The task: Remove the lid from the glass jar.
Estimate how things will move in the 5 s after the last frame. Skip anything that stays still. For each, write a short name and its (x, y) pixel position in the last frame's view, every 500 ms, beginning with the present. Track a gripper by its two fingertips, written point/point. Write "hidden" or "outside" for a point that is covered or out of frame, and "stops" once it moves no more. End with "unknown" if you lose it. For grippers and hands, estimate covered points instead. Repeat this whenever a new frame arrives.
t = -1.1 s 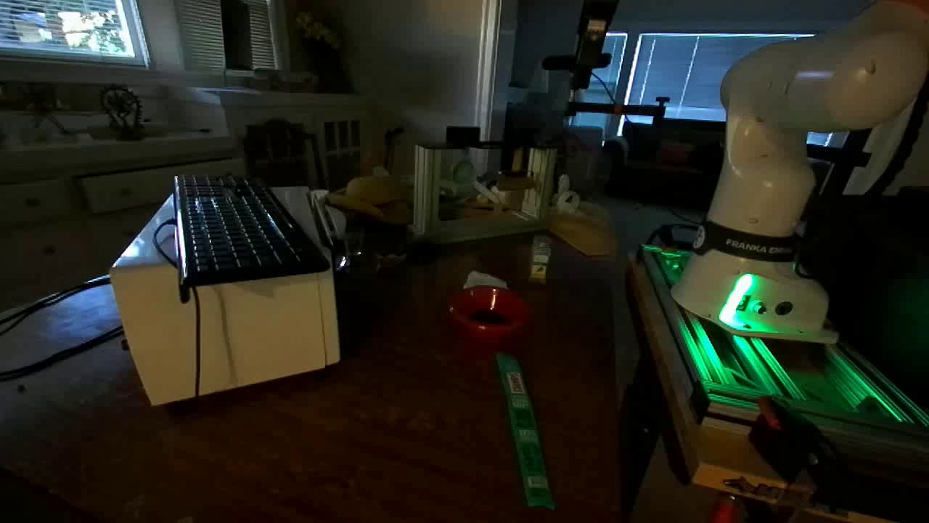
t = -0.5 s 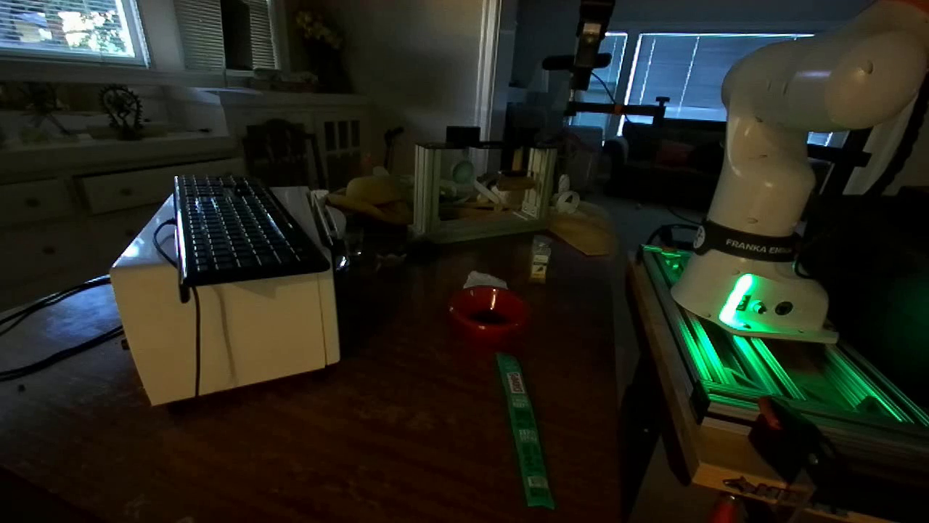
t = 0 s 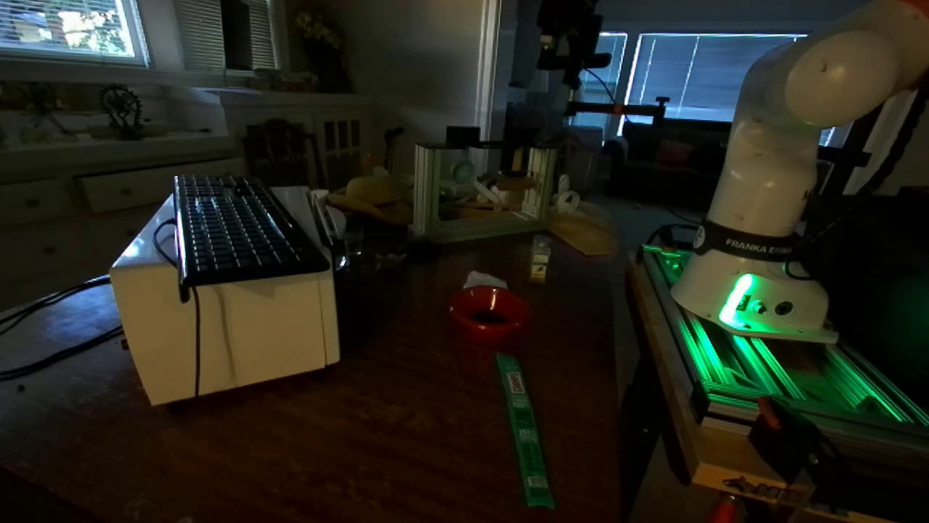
gripper: (567, 86)/(544, 73) (561, 91)/(529, 83) (555, 112)/(522, 108) (544, 128)/(512, 127) (541, 134)/(509, 133) (531, 173)/(498, 175) (548, 206)/(515, 211) (560, 219)/(528, 225) (557, 222)/(525, 228) (554, 230)/(522, 237) (552, 239)/(521, 246)

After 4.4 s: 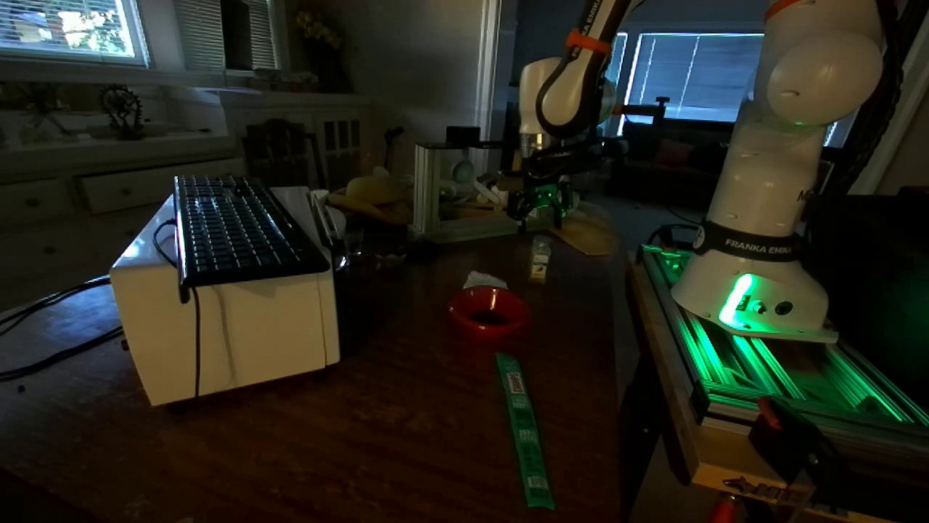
gripper: (555, 229)/(522, 236) (553, 237)/(521, 244) (548, 244)/(522, 249) (541, 245)/(525, 248) (541, 243)/(525, 246) (539, 241)/(523, 244) (537, 231)/(521, 234) (552, 225)/(535, 227) (561, 232)/(544, 233) (548, 247)/(531, 246) (538, 257)/(522, 257)

